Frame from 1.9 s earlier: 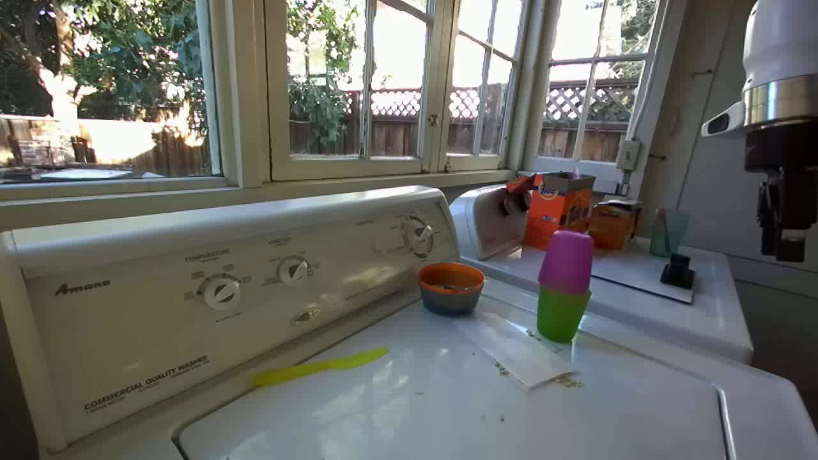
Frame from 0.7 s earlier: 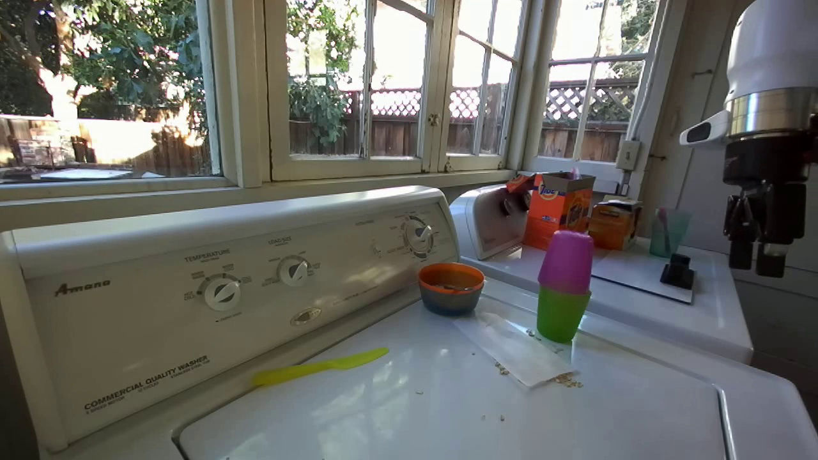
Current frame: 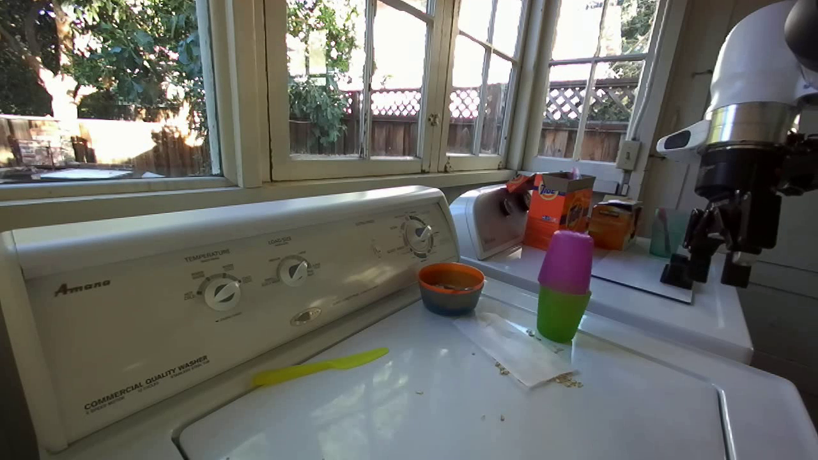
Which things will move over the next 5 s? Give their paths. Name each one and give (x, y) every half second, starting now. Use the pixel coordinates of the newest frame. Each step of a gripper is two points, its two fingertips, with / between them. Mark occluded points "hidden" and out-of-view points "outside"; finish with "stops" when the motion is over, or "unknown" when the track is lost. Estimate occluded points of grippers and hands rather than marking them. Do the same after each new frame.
gripper: (697, 282)/(733, 287) (675, 276)/(710, 282) (675, 276)/(710, 282) (674, 274)/(708, 280) (632, 250)/(658, 266) (608, 241)/(621, 263) (611, 223)/(613, 245) (613, 226)/(611, 245) (603, 231)/(600, 250) (583, 236)/(577, 254) (572, 239)/(566, 252)

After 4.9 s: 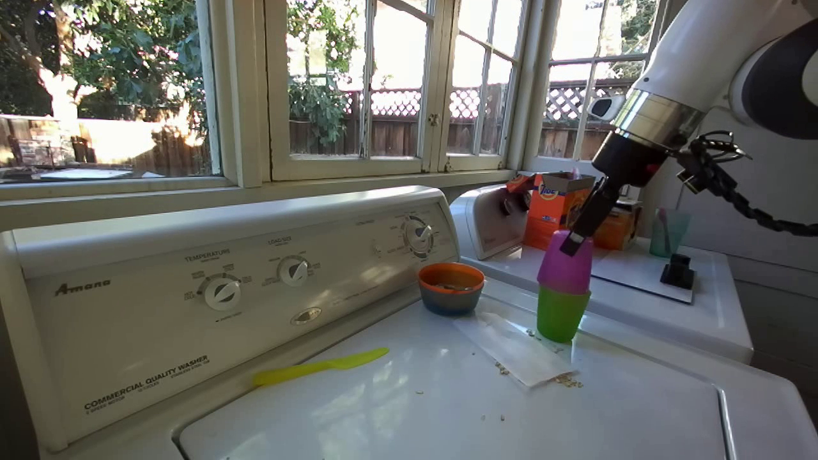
purple plastic cup: (566, 262) (560, 253) (566, 263) (605, 325) (636, 368) (652, 387) (658, 395) stops
gripper: (572, 239)/(566, 253) (570, 230)/(565, 243) (562, 225)/(564, 243) (603, 293)/(617, 323) (629, 325)/(644, 361) (646, 343)/(663, 382) (645, 308)/(663, 356) (664, 281)/(665, 317) (652, 265)/(642, 291) (634, 267)/(616, 290) (615, 263)/(591, 285)

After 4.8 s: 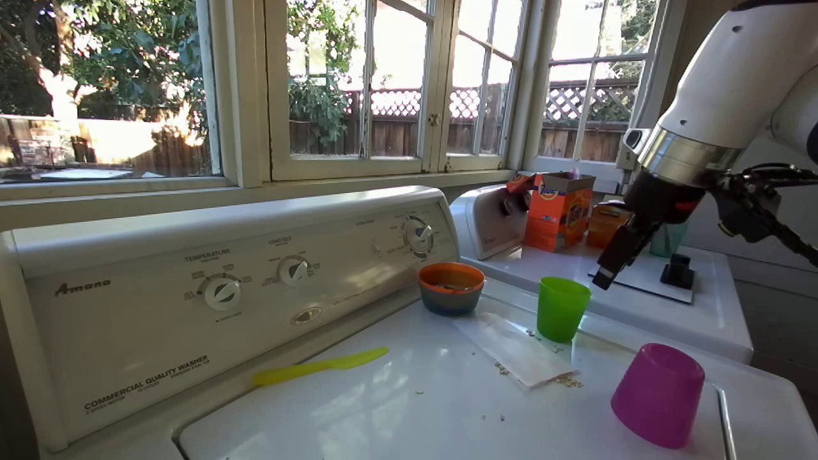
green plastic cup: (562, 309) (562, 309) (562, 309) (562, 309) (562, 309) (557, 308) (525, 331) stops
gripper: (622, 263)/(600, 285) (603, 267)/(580, 290) (588, 273)/(565, 296) (580, 261)/(558, 285) (578, 269)/(557, 294) (564, 281)/(546, 308) (555, 277)/(539, 306) (558, 275)/(536, 298) (568, 280)/(531, 289) (576, 285)/(532, 291) (593, 283)/(541, 285)

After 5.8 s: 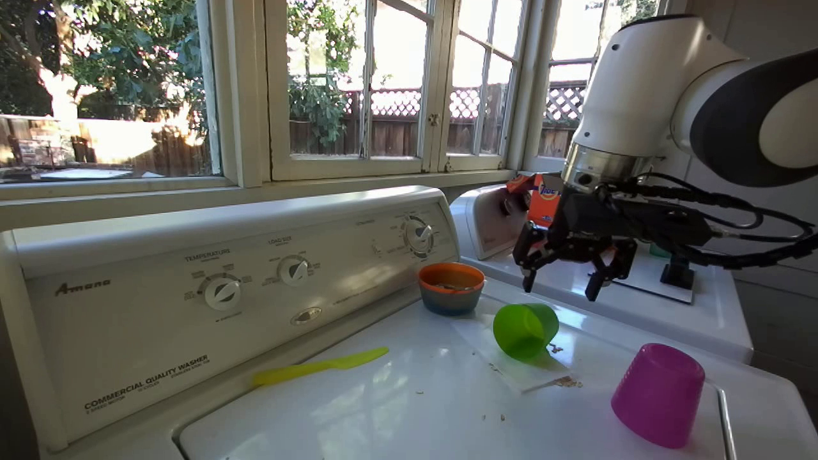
green plastic cup: (525, 330) (525, 330) (525, 330) (541, 332) (539, 310) (574, 303) (606, 295) (614, 286) (623, 276) (634, 269) (650, 274)
gripper: (586, 297)/(528, 290) (583, 306)/(524, 294) (573, 317)/(516, 303) (562, 324)/(520, 312) (558, 301)/(517, 292) (590, 285)/(545, 286) (622, 270)/(574, 279) (632, 266)/(581, 277) (634, 259)/(584, 272) (650, 241)/(597, 259) (673, 249)/(616, 269)

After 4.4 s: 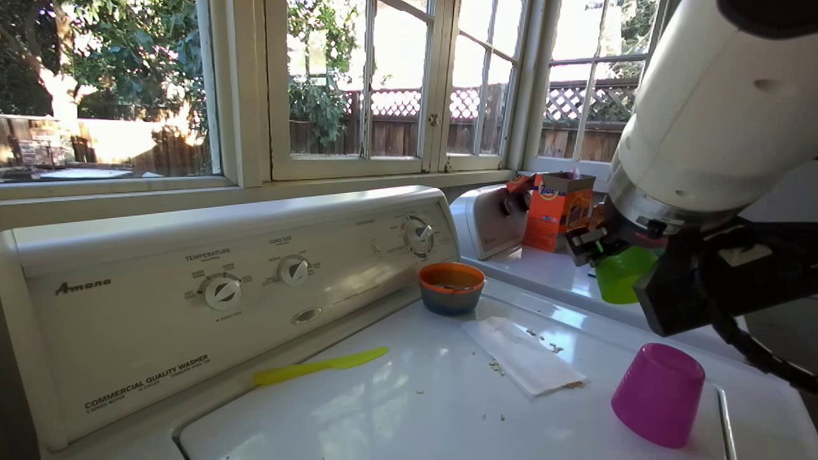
green plastic cup: (630, 268) (650, 273) (647, 279) (655, 280) (664, 284) (669, 293) (673, 300) (676, 305) (677, 308) (674, 313) (668, 318)
gripper: (644, 242)/(592, 259) (670, 247)/(614, 267) (670, 257)/(612, 275) (679, 261)/(618, 278) (698, 264)/(634, 280) (703, 277)/(638, 290) (711, 285)/(644, 297) (721, 289)/(653, 302) (722, 292)/(654, 304) (716, 298)/(648, 308) (713, 300)/(644, 307)

